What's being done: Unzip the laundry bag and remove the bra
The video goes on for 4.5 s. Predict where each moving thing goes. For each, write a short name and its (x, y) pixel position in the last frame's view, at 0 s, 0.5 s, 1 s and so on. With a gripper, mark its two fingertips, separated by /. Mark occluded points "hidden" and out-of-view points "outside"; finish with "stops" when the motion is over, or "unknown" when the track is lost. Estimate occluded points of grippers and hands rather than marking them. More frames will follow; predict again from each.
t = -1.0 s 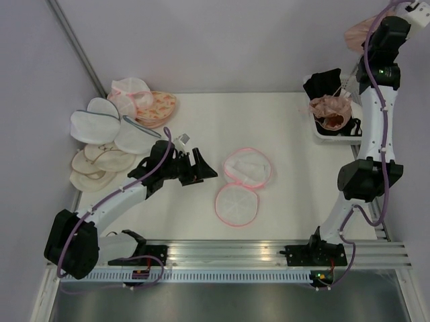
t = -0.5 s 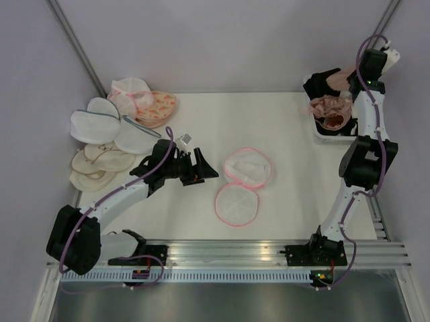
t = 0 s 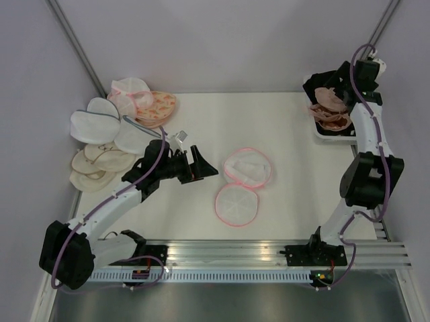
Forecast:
robot's left gripper: (204, 176)/(217, 171) (202, 177)/(214, 174) (200, 181)/(212, 178) (199, 182)/(211, 179) (197, 182)/(210, 179) (195, 184)/(208, 181) (190, 185)/(203, 182) (179, 177)/(193, 175) (179, 180)/(193, 177) (179, 180)/(193, 177)
robot's right gripper: (330, 84)/(348, 97) (282, 118)/(302, 122) (256, 184)/(275, 182) (246, 210)/(266, 206) (221, 225)/(240, 213) (219, 232)/(233, 216) (222, 224)/(222, 224) (220, 169)/(220, 169) (264, 175)/(264, 175) (255, 186)/(275, 187)

